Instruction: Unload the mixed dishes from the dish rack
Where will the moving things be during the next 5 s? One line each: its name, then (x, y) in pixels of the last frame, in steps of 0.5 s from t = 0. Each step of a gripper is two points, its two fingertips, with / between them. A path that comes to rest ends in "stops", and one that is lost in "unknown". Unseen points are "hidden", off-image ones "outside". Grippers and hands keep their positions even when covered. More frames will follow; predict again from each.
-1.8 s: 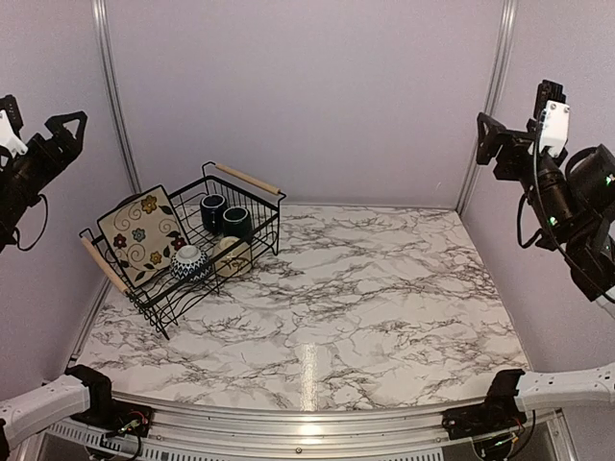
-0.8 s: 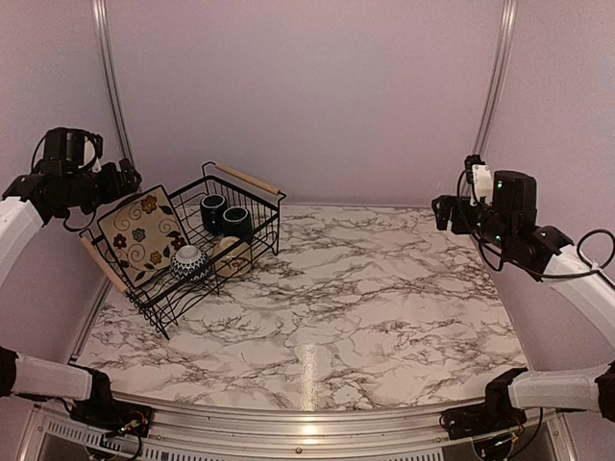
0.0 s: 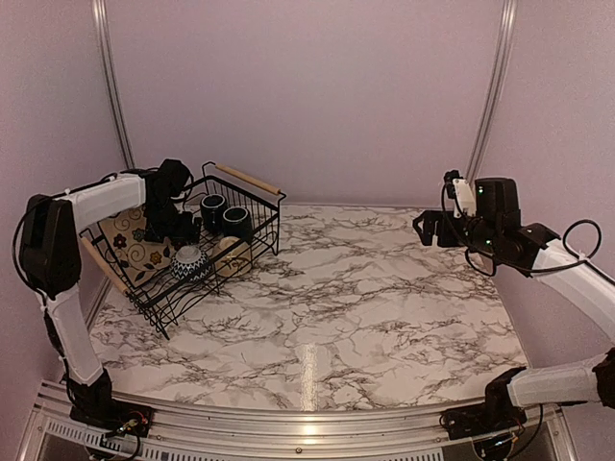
blue zigzag bowl with red interior: (190, 264) (190, 264) (190, 264) (189, 265) (187, 267) (184, 267) (180, 256) (181, 233) (195, 204) (204, 198) (209, 201)
robot's left gripper: (163, 240)/(196, 242) (174, 243)/(206, 246) (174, 252)/(201, 255) (177, 250)/(198, 253) (176, 252)/(194, 254) (173, 253)/(190, 255) (168, 238)/(185, 239) (165, 220)/(183, 217) (172, 189)/(188, 182) (182, 190)/(197, 181) (186, 196)/(199, 185)
robot's right gripper: (414, 223)/(448, 224) (415, 237)/(449, 244) (409, 237)/(442, 242) (407, 238)/(440, 242) (407, 237)/(440, 242) (406, 239)/(438, 243) (402, 239)/(433, 244) (398, 242)/(429, 248) (361, 239)/(389, 247) (249, 189)/(267, 202) (213, 187)/(219, 200)

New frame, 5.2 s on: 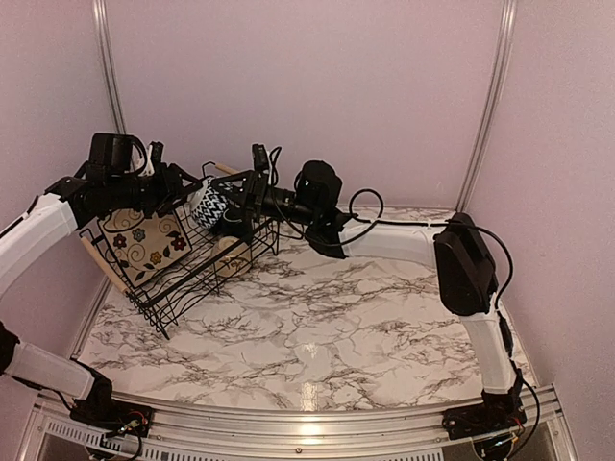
blue zigzag bowl with red interior: (210, 203) (214, 198) (270, 190) (394, 245) (458, 278) (464, 281) (460, 279) stops
robot's left gripper: (189, 197)/(200, 185) (194, 193)/(203, 179) (160, 154)/(183, 131) (152, 146)/(183, 130) (139, 175)/(173, 164) (133, 167)/(166, 155) (139, 170)/(172, 159) (152, 178)/(184, 168) (195, 216)/(222, 208) (205, 244)/(229, 236) (202, 252)/(221, 248)
robot's right gripper: (214, 184)/(216, 194) (215, 182)/(215, 183) (251, 180)/(251, 181) (378, 259)/(380, 259) (447, 281)/(448, 281) (445, 283)/(447, 282) (440, 281)/(448, 281) (426, 258)/(446, 256) (424, 247)/(448, 246) (422, 247)/(446, 246) (421, 251)/(444, 251)

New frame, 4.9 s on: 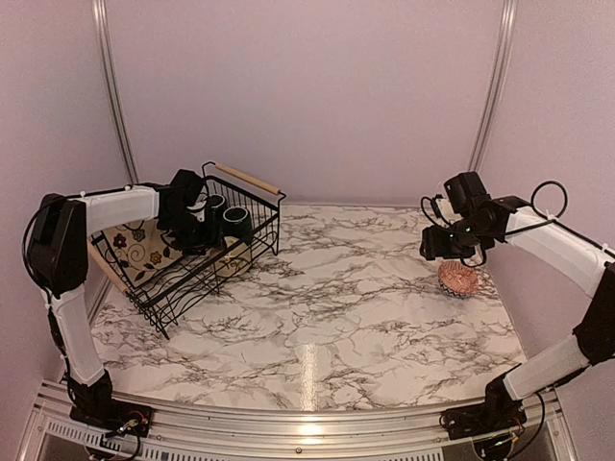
cream bowl: (232, 256) (224, 261) (213, 268) (213, 268) (213, 268) (213, 268) (213, 268) (209, 268) (198, 269) (183, 269) (183, 267)
robot's left gripper: (204, 253)/(225, 248) (192, 250)/(211, 246) (171, 250)/(194, 249) (183, 242)/(216, 243) (188, 256)/(219, 259) (175, 249)/(199, 251) (185, 243)/(218, 245) (193, 253)/(226, 258) (181, 252)/(214, 258) (162, 256)/(196, 262) (153, 245)/(186, 230)
robot's right gripper: (421, 252)/(444, 251) (421, 251)/(443, 251) (420, 253)/(442, 253) (418, 257)/(440, 257) (417, 256)/(439, 256) (416, 258)/(438, 258) (412, 259)/(434, 259) (411, 259)/(433, 259) stops

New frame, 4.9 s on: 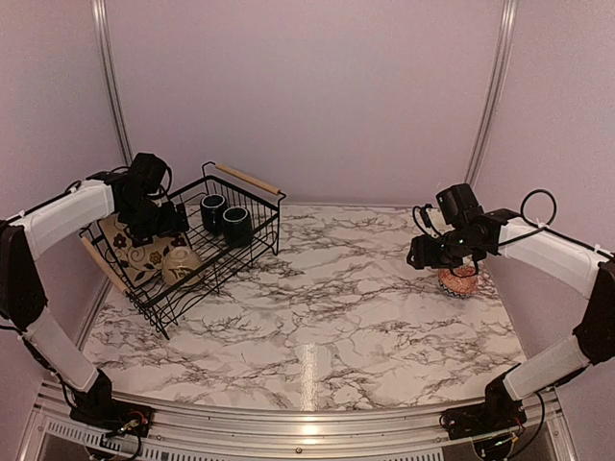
cream bowl: (183, 267) (183, 267) (183, 267) (186, 266) (187, 265) (193, 263) (202, 259) (204, 257) (207, 255) (211, 253) (218, 250)
robot's left gripper: (153, 241)/(187, 230) (161, 276)/(187, 251) (160, 280)/(185, 254) (166, 275)/(190, 250) (167, 277)/(191, 252) (170, 280)/(191, 253) (181, 271)/(200, 244) (187, 271)/(206, 245) (192, 272)/(210, 245) (199, 269)/(214, 241) (201, 264)/(212, 235)

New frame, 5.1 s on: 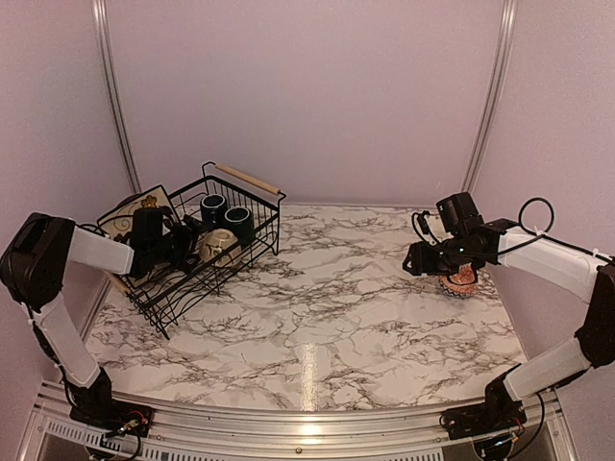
cream bowl: (220, 249) (229, 249) (233, 245) (232, 243) (233, 240) (230, 247) (230, 249) (230, 247) (231, 245) (238, 233) (247, 221)
robot's left gripper: (201, 255)/(211, 226) (210, 246)/(217, 217) (223, 240)/(225, 215) (234, 240)/(234, 224) (235, 226)/(235, 219) (224, 229)/(233, 212) (200, 242)/(224, 231) (205, 251)/(213, 250) (209, 246)/(211, 245) (190, 219)/(192, 218) (208, 208)/(211, 208)
robot's right gripper: (403, 266)/(423, 267) (403, 267)/(423, 268) (403, 267)/(422, 268) (403, 267)/(422, 269) (403, 268)/(422, 269) (402, 268)/(421, 269) (398, 271)/(418, 271) (403, 267)/(423, 268) (402, 270)/(422, 270) (382, 267)/(404, 265) (327, 246)/(349, 241)

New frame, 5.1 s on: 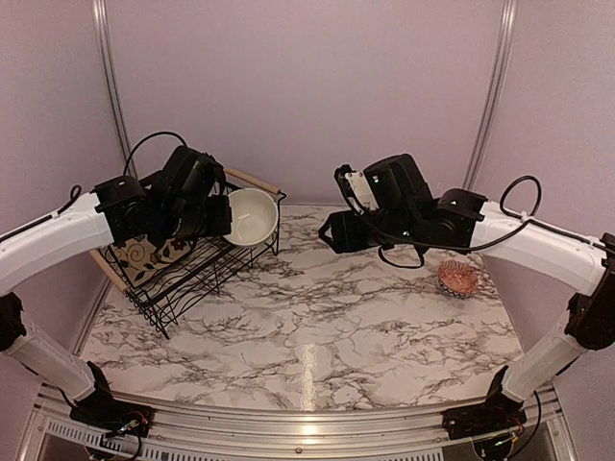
cream bowl: (249, 217) (293, 253) (302, 262) (330, 265) (393, 252) (455, 245) (460, 258) (460, 262) (460, 266) (460, 270) (459, 273)
robot's left gripper: (221, 217)/(224, 217) (264, 243)/(267, 243) (273, 249)/(276, 250) (259, 240)/(293, 246) (230, 230)/(268, 232) (227, 234)/(264, 235) stops
robot's right gripper: (321, 234)/(342, 230) (310, 243)/(328, 241) (315, 261)/(320, 260) (331, 274)/(334, 274) (411, 251)/(413, 251) (470, 259)/(472, 260) (471, 270)/(473, 272) (473, 273)/(475, 275) (472, 278)/(474, 280) (472, 276)/(478, 280) (473, 254)/(493, 266)

